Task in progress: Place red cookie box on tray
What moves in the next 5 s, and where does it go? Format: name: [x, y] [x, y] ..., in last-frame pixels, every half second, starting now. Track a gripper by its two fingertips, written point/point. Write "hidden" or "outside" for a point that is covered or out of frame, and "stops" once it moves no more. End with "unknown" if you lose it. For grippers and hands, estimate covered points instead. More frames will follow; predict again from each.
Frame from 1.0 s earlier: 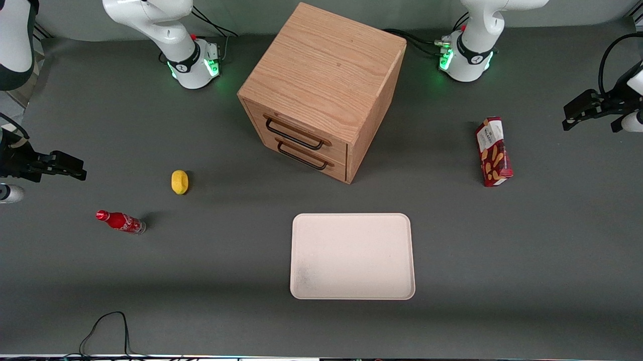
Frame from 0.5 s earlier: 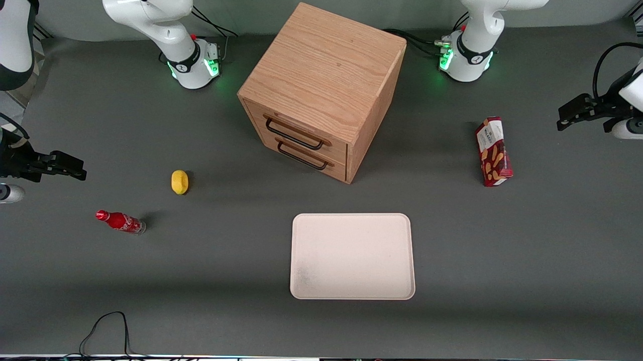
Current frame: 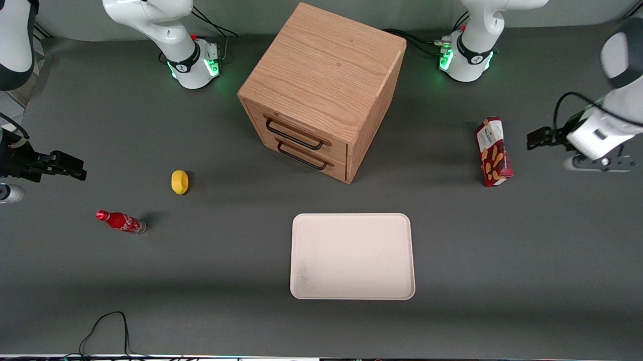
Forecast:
red cookie box: [493, 151] [493, 151] [494, 152] [498, 156] [499, 166] [501, 176] [445, 219] [407, 240] [403, 248] [400, 255] [400, 256]
gripper: [531, 146]/[567, 147] [503, 158]/[532, 158] [490, 160]/[513, 160] [497, 162]/[502, 162] [514, 170]/[517, 170] [505, 186]/[509, 186] [442, 231]/[446, 231] [407, 251]/[410, 251] [402, 261]/[405, 261] [394, 266]/[410, 266] [415, 257]/[446, 254]

